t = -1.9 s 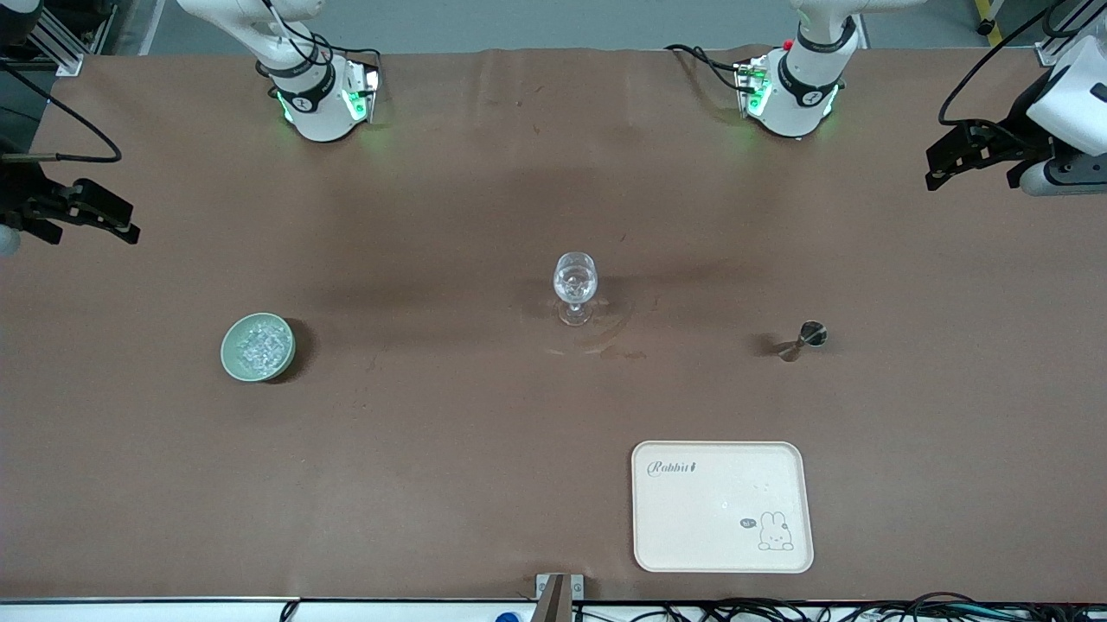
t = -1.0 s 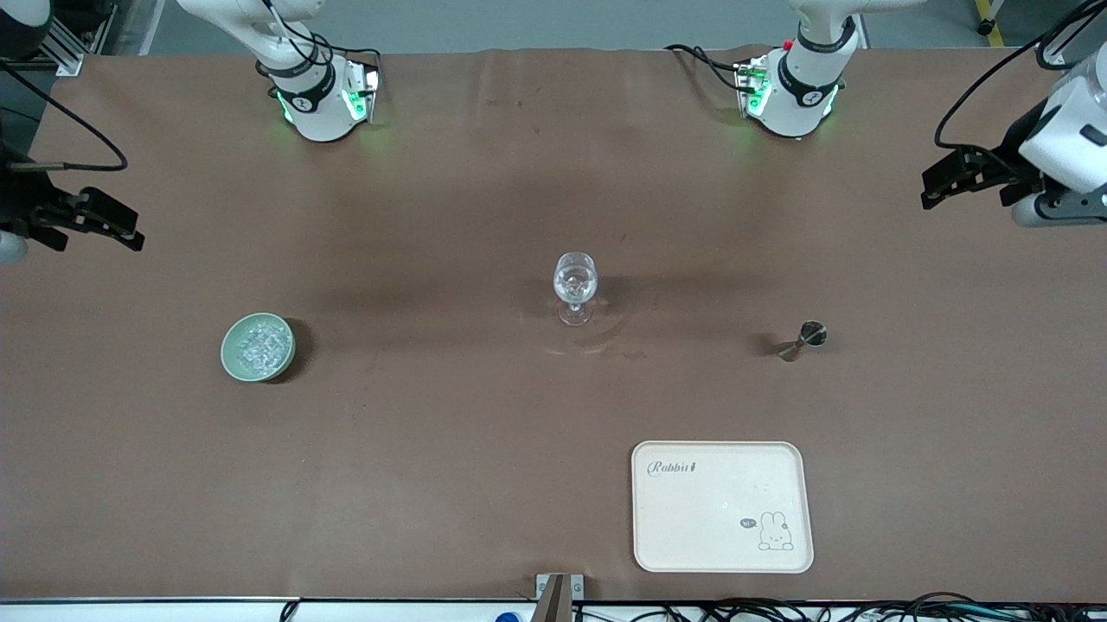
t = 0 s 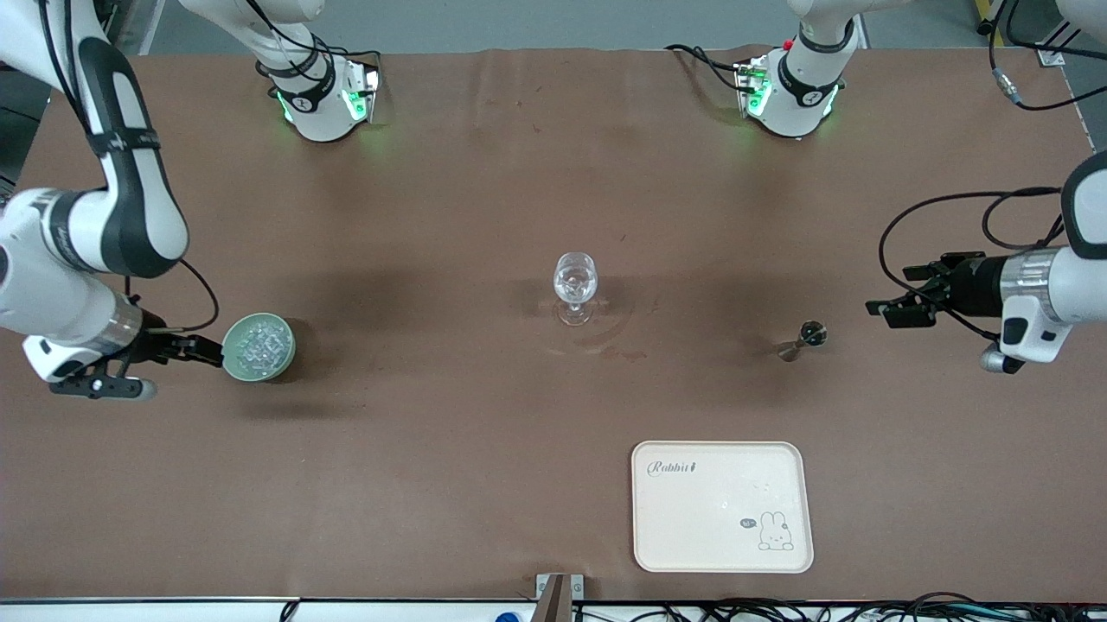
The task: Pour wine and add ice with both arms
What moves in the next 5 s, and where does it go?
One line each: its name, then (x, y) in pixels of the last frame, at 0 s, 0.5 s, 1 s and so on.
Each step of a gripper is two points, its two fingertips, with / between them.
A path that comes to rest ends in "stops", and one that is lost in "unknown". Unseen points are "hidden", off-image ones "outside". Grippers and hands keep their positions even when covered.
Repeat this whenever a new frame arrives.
clear ice cube: (270, 352) (270, 352) (270, 352) (270, 352) (270, 352) (270, 352) (231, 348) (185, 342) (136, 293) (87, 232) (103, 215)
robot's left gripper: (868, 306)/(903, 275) (863, 342)/(877, 302) (841, 360)/(847, 321) (827, 363)/(832, 326) (823, 366)/(825, 330) (810, 364)/(812, 331) (800, 362)/(802, 332) (796, 354)/(799, 331) (793, 349)/(795, 334) stops
robot's right gripper: (163, 358)/(214, 360) (204, 362)/(248, 363) (225, 356)/(266, 357) (230, 356)/(267, 357) (238, 352)/(271, 352) (241, 350)/(271, 350) (247, 353)/(262, 353) (188, 346)/(206, 347) (94, 282)/(117, 283) (62, 220)/(87, 221) (107, 208)/(132, 208)

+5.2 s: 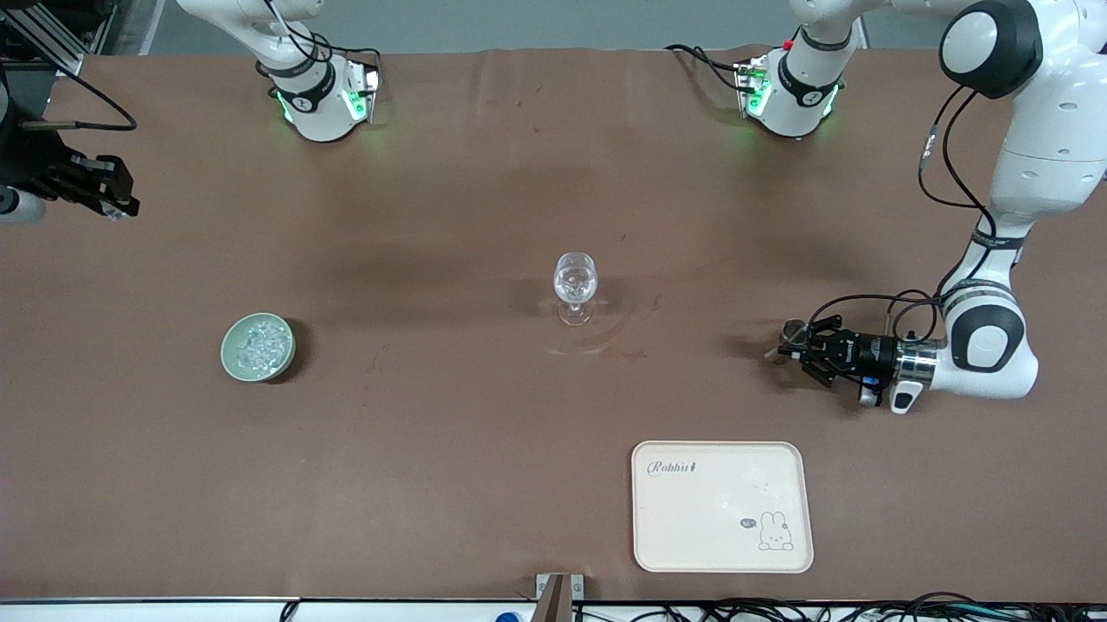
metal jigger: (785, 340) (749, 331) (713, 320) (662, 294) (615, 268) (604, 263) (598, 265) (593, 269) (596, 271) (603, 274) (627, 292)
clear ice cube: (116, 214) (111, 216) (107, 221) (104, 237) (101, 253) (100, 254) (100, 254) (100, 254) (122, 252) (155, 249) (213, 250)
robot's left gripper: (779, 348)/(781, 338) (738, 339)/(741, 329) (706, 333)/(709, 322) (657, 306)/(661, 295) (616, 286)/(620, 275) (612, 282)/(616, 271) (607, 285)/(611, 274) (604, 287)/(607, 276) (605, 286)/(608, 275) (601, 278)/(605, 267) (630, 310)/(633, 298)
robot's right gripper: (110, 208)/(135, 208) (107, 210)/(132, 210) (100, 212)/(125, 213) (97, 238)/(122, 238) (96, 249)/(121, 249) (95, 248)/(120, 249) (95, 248)/(120, 249) (94, 248)/(119, 249) (93, 248)/(118, 249) (102, 247)/(127, 247) (201, 241)/(224, 240)

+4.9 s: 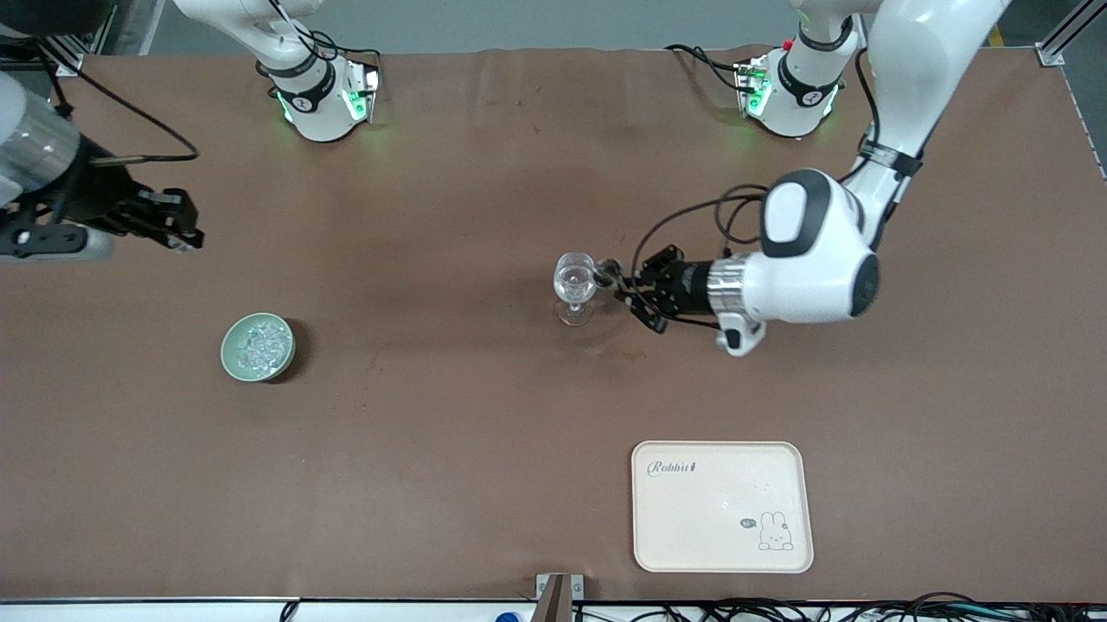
metal jigger: (609, 276) (702, 353) (780, 363) (821, 368) (825, 363) (825, 356) (817, 353) stops
clear ice cube: (182, 247) (344, 263) (513, 279) (574, 282) stops
robot's left gripper: (618, 297)/(621, 285) (694, 363)/(694, 351) (773, 374)/(773, 362) (816, 378)/(814, 367) (824, 370)/(823, 359) (819, 367)/(818, 357) (809, 363)/(808, 353) (808, 365)/(806, 349) (827, 378)/(824, 334) (869, 381)/(873, 339) (898, 381)/(917, 344)
robot's right gripper: (179, 241)/(202, 241) (335, 259)/(357, 259) (499, 277)/(519, 280) (553, 278)/(571, 280) (566, 261)/(584, 264) (550, 267)/(587, 272) (516, 281)/(564, 288) (272, 337)/(337, 350) (103, 312)/(170, 325) (36, 247)/(106, 265) (34, 211)/(108, 219)

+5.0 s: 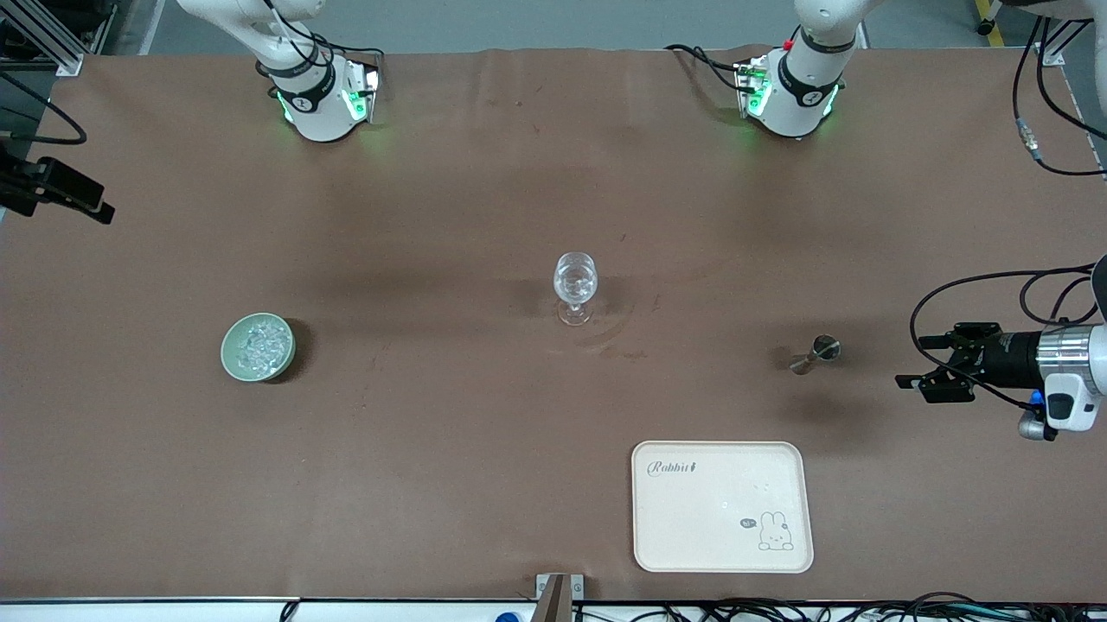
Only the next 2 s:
robot's left gripper: (899, 380)/(920, 344) (891, 371)/(943, 350) (913, 351)/(987, 353) (901, 282)/(978, 284) (924, 196)/(1003, 200)

